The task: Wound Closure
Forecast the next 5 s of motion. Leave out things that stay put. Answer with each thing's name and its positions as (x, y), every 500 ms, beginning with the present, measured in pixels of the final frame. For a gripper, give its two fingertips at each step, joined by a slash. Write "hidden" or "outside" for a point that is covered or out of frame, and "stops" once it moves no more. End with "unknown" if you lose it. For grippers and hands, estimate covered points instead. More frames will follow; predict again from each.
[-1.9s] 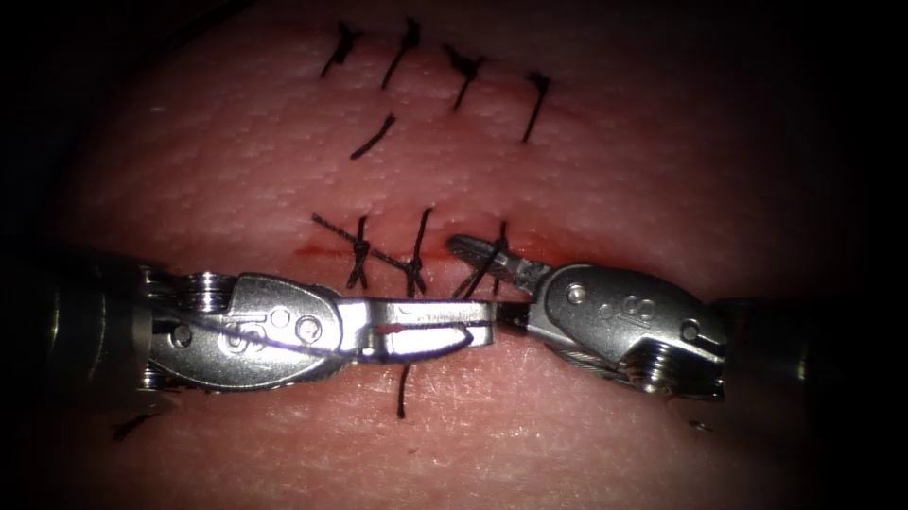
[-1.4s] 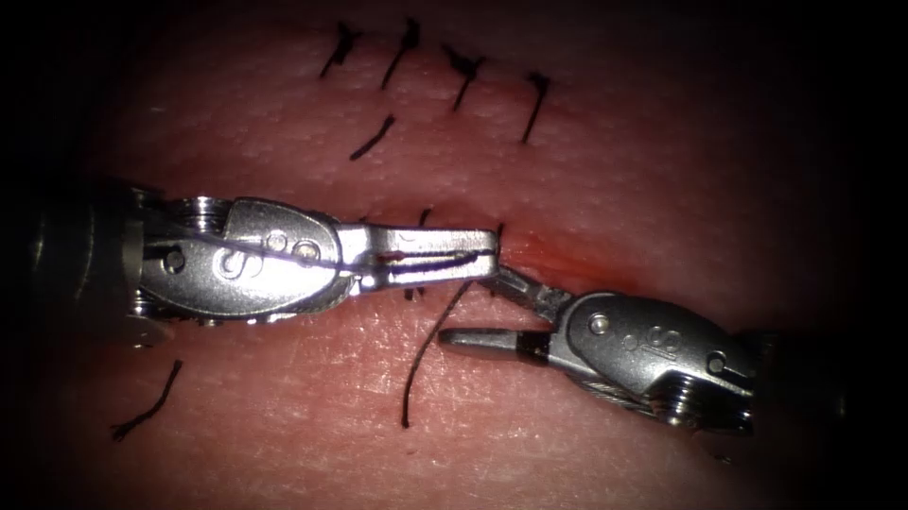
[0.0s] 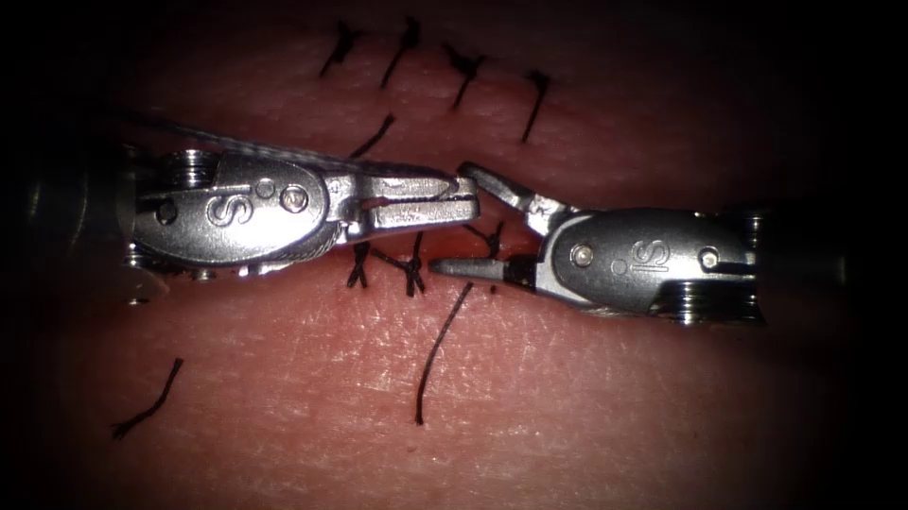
long black suture thread: (291, 159) (291, 162) (291, 164) (288, 163) (284, 161) (280, 183) (267, 286) (284, 330) (287, 335) (292, 336) (298, 332)
left gripper: (475, 186)/(477, 210) (477, 191)/(479, 214) (478, 195)/(480, 218) (467, 193)/(468, 218) (454, 192)/(455, 216) (478, 231)/(479, 255) (571, 428)/(568, 448) (536, 497)/(533, 508) (388, 415)/(376, 508) (267, 320)/(249, 486) (308, 245)/(297, 416)
right gripper: (460, 167)/(430, 266) (430, 162)/(401, 258) (405, 172)/(384, 240) (425, 177)/(409, 228) (489, 146)/(457, 241) (629, 137)/(594, 227) (681, 133)/(644, 221) (673, 136)/(637, 223) (661, 140)/(625, 229) (652, 145)/(615, 235) (653, 154)/(616, 243)

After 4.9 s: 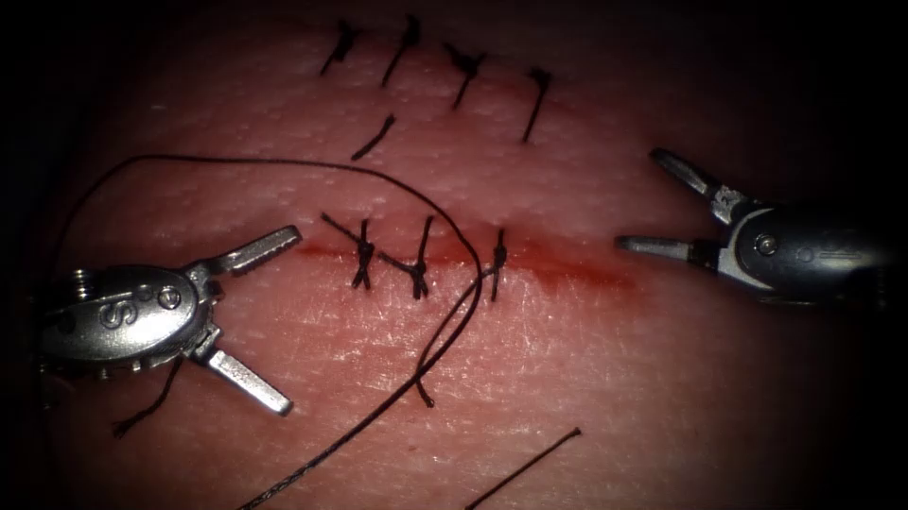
long black suture thread: (295, 333) (309, 327) (325, 325) (342, 323) (369, 331) (369, 330) (364, 324) (359, 318) (353, 313) (345, 306) (343, 305)
short black suture tail: (443, 329) (443, 329) (443, 329) (443, 329) (443, 329) (443, 326) (443, 309) (443, 288) (443, 266) stops
left gripper: (298, 232)/(288, 409) (348, 294)/(333, 442) (380, 309)/(365, 452) (407, 314)/(393, 457) (450, 337)/(431, 464) (456, 366)/(450, 405) (466, 340)/(463, 360) (476, 300)/(475, 320) (487, 260)/(487, 281) (490, 251)/(490, 273) (488, 252)/(488, 275)
right gripper: (653, 153)/(616, 242) (655, 157)/(619, 246) (653, 161)/(618, 250) (649, 165)/(615, 255) (647, 166)/(613, 256) (647, 169)/(613, 260) (641, 195)/(610, 287) (632, 225)/(607, 319) (624, 256)/(604, 352) stops

